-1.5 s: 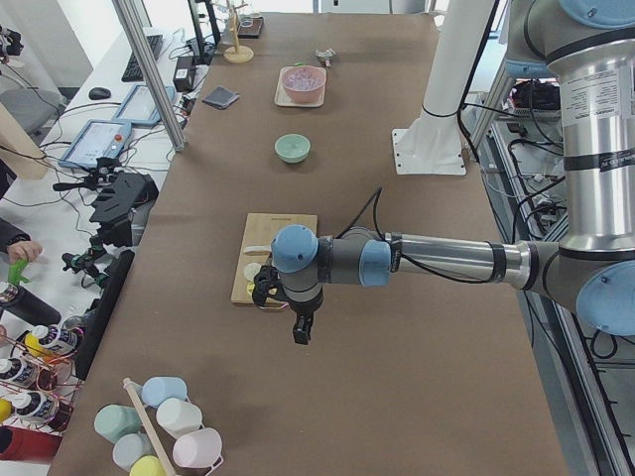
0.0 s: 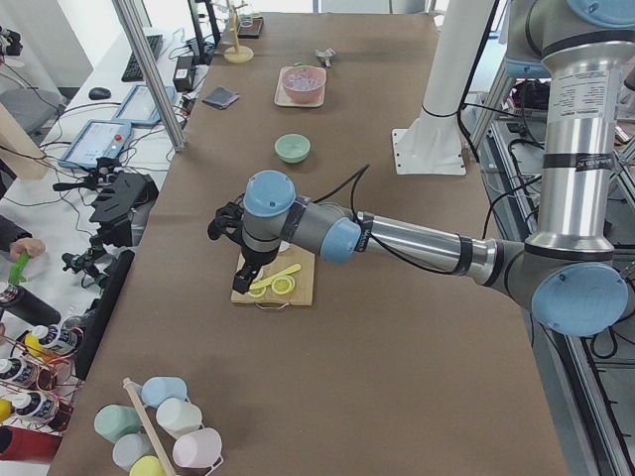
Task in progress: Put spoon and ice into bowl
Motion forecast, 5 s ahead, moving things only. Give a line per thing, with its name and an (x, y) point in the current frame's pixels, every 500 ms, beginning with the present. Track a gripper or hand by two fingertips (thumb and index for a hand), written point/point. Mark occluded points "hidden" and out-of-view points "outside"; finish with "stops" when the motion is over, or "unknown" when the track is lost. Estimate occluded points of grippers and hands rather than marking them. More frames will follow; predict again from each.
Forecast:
white spoon: (269, 248) (269, 248) (269, 248) (269, 248) (269, 248) (269, 248) (269, 235) (270, 220) (271, 203) (279, 172) (287, 146)
left gripper: (238, 292)/(243, 288) (243, 275)/(247, 270) (247, 258)/(250, 253) (249, 252)/(252, 247) (250, 251)/(253, 246) (255, 254)/(257, 249) (259, 242)/(261, 237) (262, 226)/(264, 222) (266, 209)/(268, 205) (279, 177)/(281, 173) (291, 150)/(293, 147)
right gripper: outside outside (323, 14)/(326, 14) (322, 15)/(325, 15) (321, 17)/(324, 17) (321, 17)/(324, 17) (321, 17)/(324, 17) (321, 17)/(324, 17) (320, 17)/(323, 17) (313, 22)/(316, 22) (307, 27)/(310, 27)

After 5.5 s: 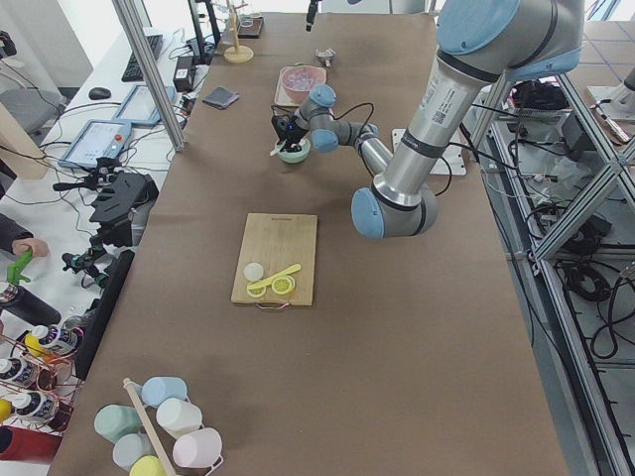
left gripper: (293, 151)/(295, 148) (301, 153)/(306, 150) (290, 172)/(295, 169) (271, 202)/(275, 198) (266, 212)/(269, 208) (265, 214)/(268, 210) (265, 216)/(268, 212) (264, 213)/(267, 209) (263, 210)/(266, 206) stops
right gripper: (307, 31)/(311, 31) (309, 35)/(312, 35) (309, 47)/(313, 47) (309, 64)/(313, 64) (307, 74)/(311, 74) (304, 79)/(308, 80) (302, 85)/(306, 86) (302, 87)/(306, 88) (305, 88)/(309, 89) (308, 89)/(312, 90) (311, 91)/(314, 92)
human hand: (30, 254)/(43, 256) (30, 254)/(43, 256) (29, 254)/(42, 256) (28, 255)/(42, 257) outside outside outside outside outside outside (8, 268)/(11, 278)

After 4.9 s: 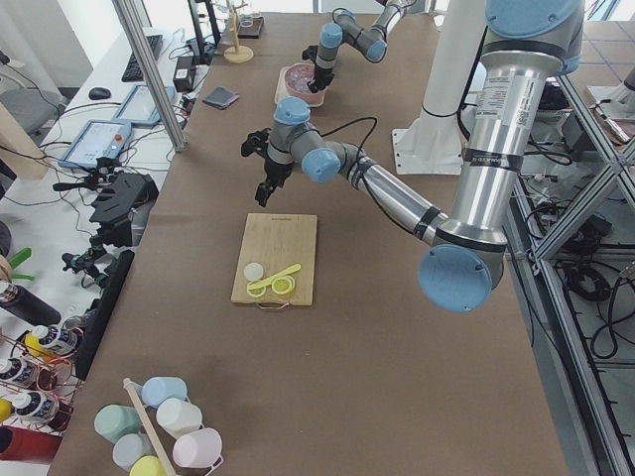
clear ice cube: hidden hidden hidden (312, 101) (301, 124) (289, 134) (281, 142) (287, 145) (292, 149) stops
left gripper: (260, 205)/(263, 201) (262, 212)/(265, 208) (264, 218)/(268, 214) (266, 225)/(270, 221) (273, 241)/(276, 237) (274, 249)/(277, 246) (275, 262)/(278, 258) (278, 288)/(283, 285) (281, 314)/(287, 311) (286, 337)/(293, 334) (293, 347)/(300, 344)
right gripper: (311, 90)/(315, 91) (310, 94)/(314, 95) (310, 97)/(314, 98) (310, 101)/(314, 102) (298, 124)/(303, 125) (286, 134)/(291, 135) (278, 134)/(283, 135) (281, 107)/(285, 107) (285, 80)/(288, 80) (288, 59)/(291, 59) outside

